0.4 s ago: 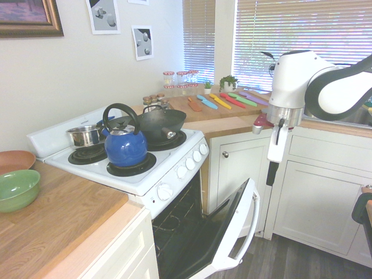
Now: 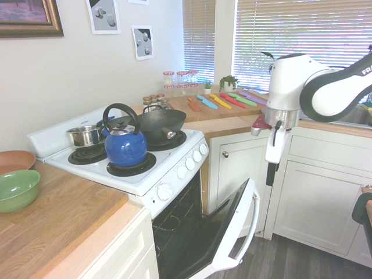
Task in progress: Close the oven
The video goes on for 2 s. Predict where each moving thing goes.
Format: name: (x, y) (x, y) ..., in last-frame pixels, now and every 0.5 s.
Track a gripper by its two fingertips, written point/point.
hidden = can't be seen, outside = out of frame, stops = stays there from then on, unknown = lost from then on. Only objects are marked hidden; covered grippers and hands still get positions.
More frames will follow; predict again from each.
white oven door: (214, 237) (214, 237) (214, 237) (203, 237) (191, 238)
robot gripper: (269, 185)/(276, 171) (264, 221)/(269, 206) (248, 226)/(255, 212) (225, 227)/(233, 212) (201, 227)/(210, 212)

